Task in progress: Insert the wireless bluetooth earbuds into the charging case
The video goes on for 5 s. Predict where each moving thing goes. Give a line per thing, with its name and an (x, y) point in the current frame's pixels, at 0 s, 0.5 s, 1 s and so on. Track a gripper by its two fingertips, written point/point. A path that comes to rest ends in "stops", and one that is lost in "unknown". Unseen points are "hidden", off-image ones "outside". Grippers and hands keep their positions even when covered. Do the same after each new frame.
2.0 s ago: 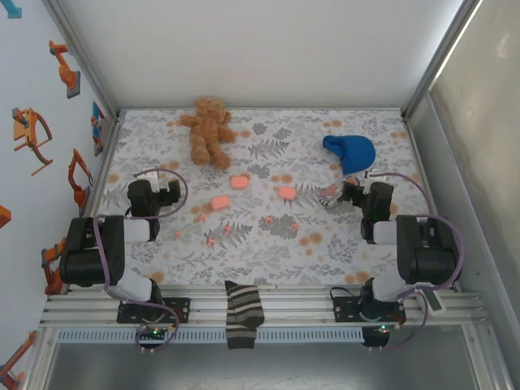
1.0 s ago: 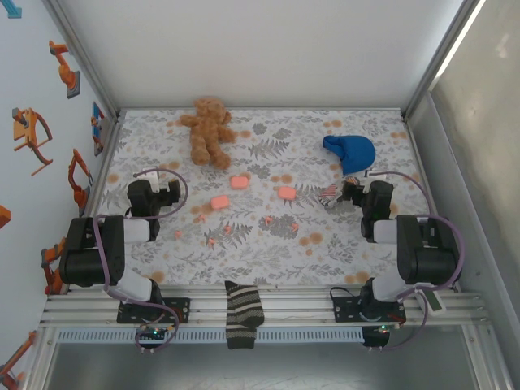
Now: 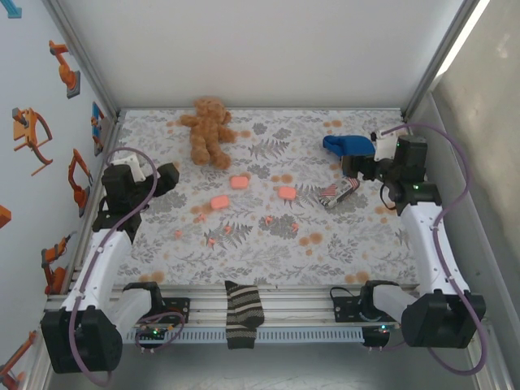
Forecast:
pink charging case: (287, 193) (287, 193) (287, 193) (287, 193) (287, 192) (285, 189) (284, 186) (281, 181) (277, 175) stops
robot's left gripper: (147, 177)/(172, 169) (168, 193)/(188, 185) (170, 198)/(190, 189) (170, 199)/(191, 191) (169, 197)/(190, 189) (169, 198)/(191, 190) (170, 198)/(191, 190) (190, 187)/(206, 182) (231, 180)/(240, 180) (257, 174)/(266, 175) (263, 177)/(271, 178)
robot's right gripper: (346, 158)/(375, 155) (309, 176)/(330, 161) (299, 196)/(310, 175) (290, 201)/(295, 180) (289, 204)/(292, 186) (288, 200)/(290, 189) (289, 199)/(290, 189) (283, 184)/(286, 172) (277, 181)/(280, 168) (274, 182)/(277, 169) (272, 182)/(276, 169)

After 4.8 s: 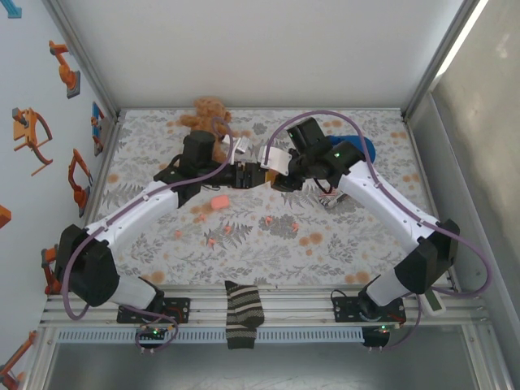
pink charging case: (274, 174) hidden hidden hidden hidden (255, 168) (253, 169) (250, 170) stops
robot's left gripper: (262, 177)/(270, 178) (266, 176)/(272, 177) (267, 177)/(271, 177) (267, 178)/(271, 178) (268, 178)/(271, 179) (244, 170)/(247, 171) (240, 173)/(242, 177) (245, 176)/(247, 181) stops
robot's right gripper: (273, 182)/(276, 169) (270, 184)/(273, 171) (271, 184)/(274, 170) (271, 183)/(274, 170) (271, 184)/(275, 170) (278, 185)/(289, 162) (274, 175)/(284, 158) (259, 179)/(268, 164) (258, 175)/(266, 159) (256, 172)/(264, 156) (253, 162)/(262, 146)

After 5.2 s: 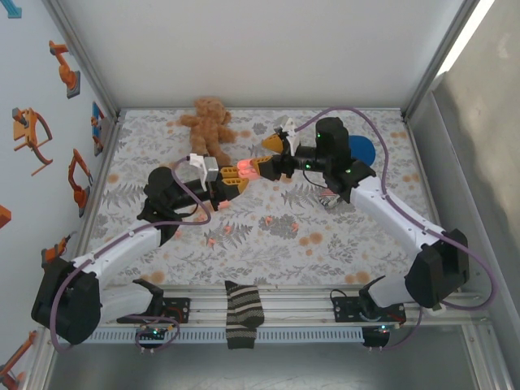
pink charging case: (248, 169) (238, 178) (220, 193) (215, 199) (215, 200) (215, 200) (214, 200) (214, 200) (214, 200) (216, 199) (222, 196)
robot's left gripper: (245, 177)/(247, 182) (235, 186)/(238, 192) (215, 201)/(218, 207) (211, 206)/(214, 212) (211, 207)/(214, 213) (211, 207)/(214, 213) (211, 207)/(214, 212) (211, 207)/(214, 212) (211, 207)/(214, 212) (211, 207)/(214, 212) (218, 203)/(221, 208)
robot's right gripper: (253, 162)/(262, 146) (271, 159)/(281, 147) (272, 196)/(281, 192) (265, 211)/(273, 206) (263, 216)/(270, 211) (261, 221)/(268, 215) (262, 222)/(269, 216) (264, 221)/(269, 218) (266, 221)/(268, 219) (268, 216)/(270, 215) (277, 181)/(280, 179)

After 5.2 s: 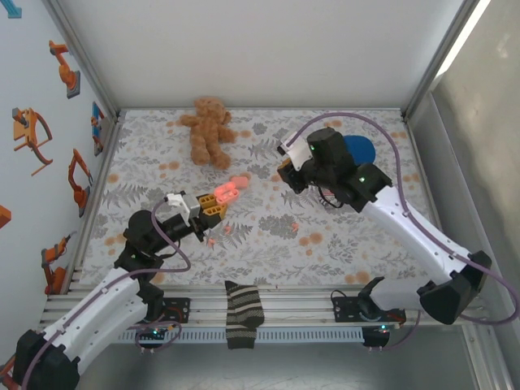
pink charging case: (226, 193) (236, 185) (237, 184) (237, 184) (237, 184) (237, 184) (237, 184) (235, 184) (230, 189) (226, 193) (226, 195)
pink earbud: hidden (249, 175) (238, 182) hidden hidden hidden hidden (230, 189) (226, 194) (222, 199) (221, 201)
robot's left gripper: (222, 200)/(225, 206) (233, 194)/(236, 199) (236, 191)/(238, 196) (236, 191)/(238, 196) (236, 191)/(238, 196) (235, 191)/(238, 197) (235, 191)/(238, 197) (233, 191)/(236, 197) (224, 196)/(227, 202) (221, 200)/(224, 206) (221, 202)/(224, 208)
robot's right gripper: (280, 169)/(283, 166) (258, 171)/(260, 168) (239, 179)/(241, 175) (235, 182)/(237, 178) (235, 184)/(236, 180) (233, 187)/(236, 180) (231, 192)/(237, 179) (253, 173)/(267, 157) (303, 177)/(321, 172) (295, 214)/(306, 212) (291, 221)/(301, 220)

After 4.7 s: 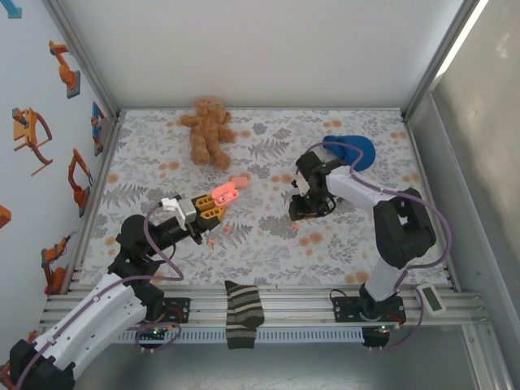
robot's right gripper: (294, 219)/(304, 218) (290, 224)/(300, 223) (290, 226)/(298, 226) (291, 227)/(298, 227) (292, 227)/(298, 226) (292, 223)/(297, 223) (292, 223)/(299, 222) (291, 227)/(297, 226) stops

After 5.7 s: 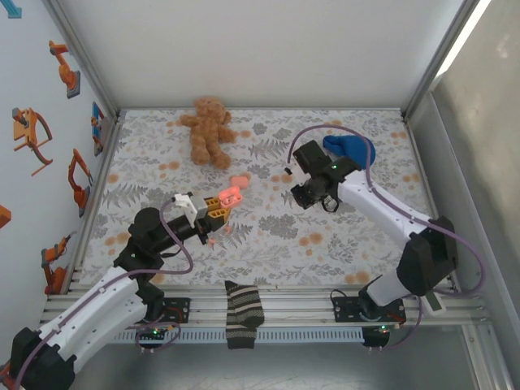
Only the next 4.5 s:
pink charging case: (230, 197) (240, 189) (247, 186) (249, 188) hidden hidden hidden hidden (249, 183) (249, 182)
pink earbud: (227, 202) (237, 193) (244, 189) (245, 192) hidden hidden hidden hidden (245, 188) (245, 187)
robot's left gripper: (226, 204)/(229, 209) (235, 198)/(237, 203) (245, 193)/(246, 198) (247, 195)/(249, 200) (247, 195)/(249, 200) (247, 195)/(248, 200) (247, 195)/(248, 201) (246, 193)/(248, 198) stops
robot's right gripper: (300, 199)/(304, 196) (296, 179)/(300, 175) (277, 175)/(280, 169) (262, 181)/(263, 175) (261, 182)/(262, 176) (260, 184)/(261, 177) (257, 187)/(258, 180) (254, 194)/(256, 179) (269, 180)/(284, 153) (277, 160)/(299, 142)

